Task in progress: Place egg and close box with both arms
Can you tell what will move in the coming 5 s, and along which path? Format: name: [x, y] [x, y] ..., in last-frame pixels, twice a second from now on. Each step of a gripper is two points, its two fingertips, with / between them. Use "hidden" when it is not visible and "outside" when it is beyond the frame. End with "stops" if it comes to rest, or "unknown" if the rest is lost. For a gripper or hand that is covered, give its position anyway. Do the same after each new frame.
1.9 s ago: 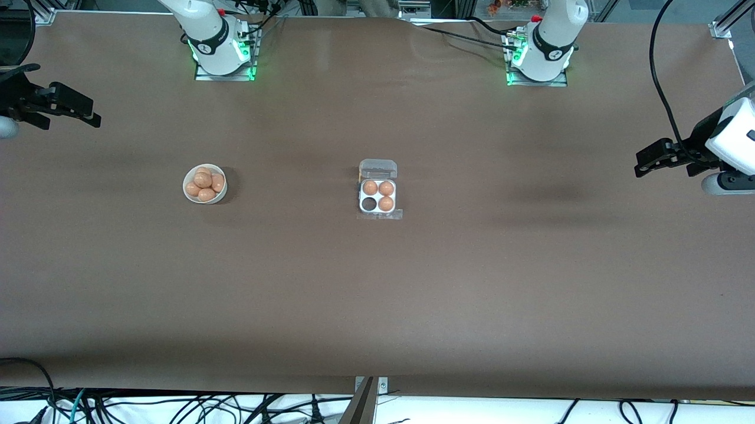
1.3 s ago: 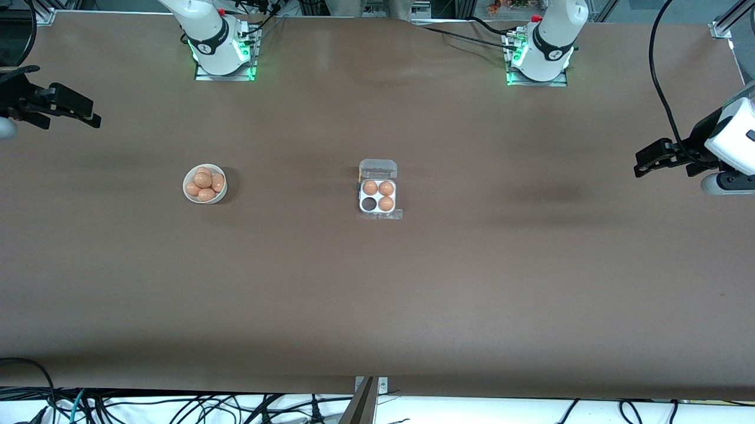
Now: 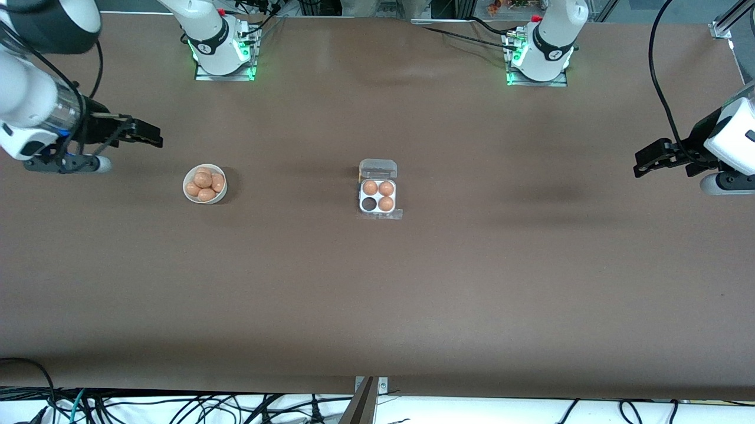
brown egg: [203, 180] [203, 180] [203, 180] [203, 180] [203, 180] [203, 180] [203, 180] [203, 180] [198, 177] [158, 161] [139, 157]
robot's right gripper: [119, 143]/[159, 144] [149, 157]/[185, 158] [166, 167]/[198, 167] [171, 174]/[202, 174] [178, 179]/[208, 179] [183, 179]/[212, 179] [190, 180]/[211, 180] [194, 181]/[209, 181] [187, 177]/[202, 177] [152, 162]/[170, 161] [126, 154]/[146, 155]

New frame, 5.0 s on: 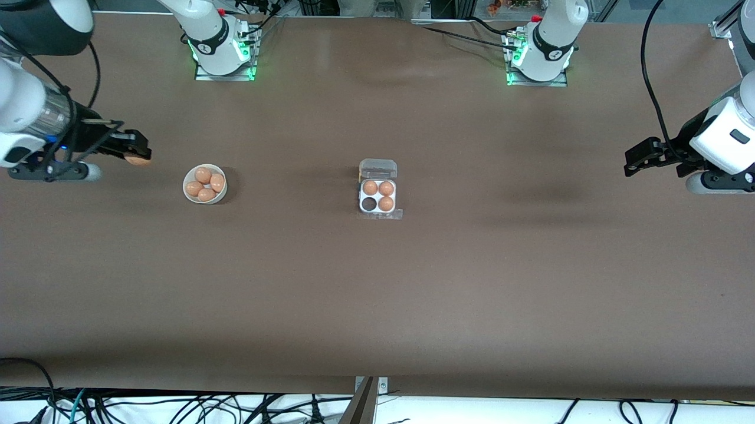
brown egg: [138, 157] [222, 178] [300, 203] [343, 213] hidden hidden hidden hidden [369, 204] stops
robot's left gripper: [628, 171]/[676, 171] [628, 171]/[676, 171] [628, 171]/[676, 171] [626, 172]/[674, 173] [626, 173]/[674, 173] [625, 173]/[673, 173] [620, 173]/[668, 173] [620, 173]/[668, 173] [619, 173]/[666, 174] [568, 171]/[613, 173] [488, 154]/[509, 154]
robot's right gripper: [128, 156]/[149, 156] [209, 175]/[229, 177] [295, 204]/[313, 205] [339, 210]/[356, 211] [358, 205]/[374, 207] [360, 207]/[376, 209] [360, 203]/[375, 206] [355, 202]/[377, 206] [339, 200]/[371, 206] [259, 194]/[296, 199] [139, 159]/[178, 160]

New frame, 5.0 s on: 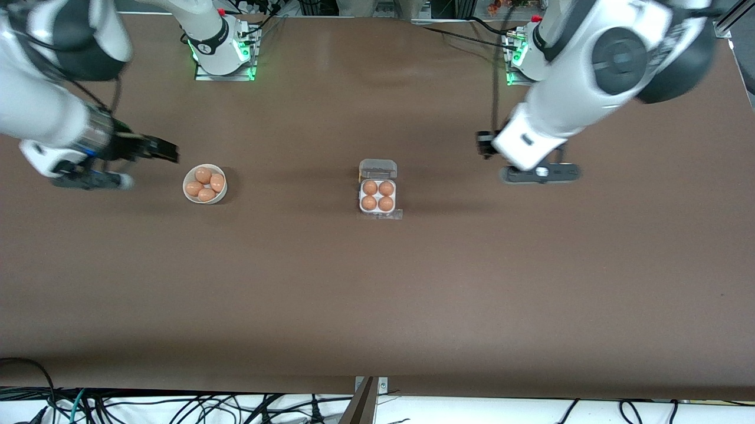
robot's left gripper: [483, 153]/[502, 153] [416, 133]/[424, 133] [398, 133]/[399, 133] [385, 140]/[385, 140] [380, 156]/[380, 156] [392, 184]/[395, 183] [419, 218]/[447, 210] [467, 231]/[506, 222] [537, 244]/[579, 237] [612, 224]/[661, 223] [653, 182]/[703, 185]
robot's right gripper: [133, 156]/[172, 157] [64, 131]/[106, 132] [58, 125]/[101, 127] [67, 130]/[110, 130] [54, 137]/[98, 138] stops

